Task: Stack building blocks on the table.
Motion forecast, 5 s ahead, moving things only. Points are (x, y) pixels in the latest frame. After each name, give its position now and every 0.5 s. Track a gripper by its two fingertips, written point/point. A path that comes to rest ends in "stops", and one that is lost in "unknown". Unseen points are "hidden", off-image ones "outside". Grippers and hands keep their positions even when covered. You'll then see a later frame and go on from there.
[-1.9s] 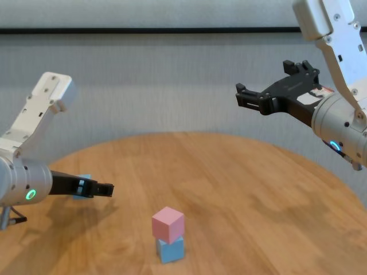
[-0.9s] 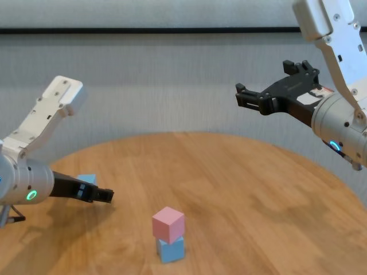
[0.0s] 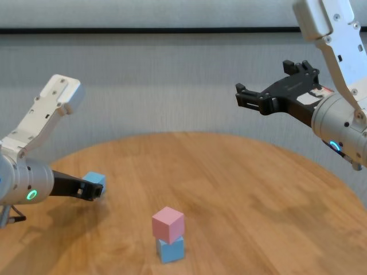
light blue cube: (94, 184) (94, 184) (102, 178) (103, 172) (116, 166) (141, 171) (155, 190) (164, 198) (170, 200) (169, 201) (166, 201)
robot's left gripper: (82, 171)/(101, 178) (84, 172)/(99, 177) (90, 166)/(105, 171) (99, 157)/(112, 163) (106, 150)/(117, 159) (134, 154)/(143, 164) (152, 172)/(160, 183) (162, 181)/(169, 193) (167, 183)/(175, 194) (166, 184)/(174, 195) (164, 184)/(172, 195)

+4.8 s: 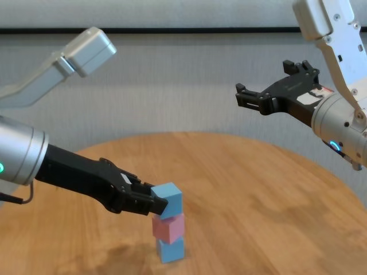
robot's left gripper: (165, 184)/(173, 195) (162, 184)/(171, 195) (161, 185)/(169, 196) (162, 186)/(170, 196) (163, 186)/(171, 197) (163, 187)/(171, 198) (162, 186)/(172, 199) (161, 183)/(176, 202) (160, 171)/(181, 196) (155, 127)/(182, 145) (117, 71)/(152, 81)

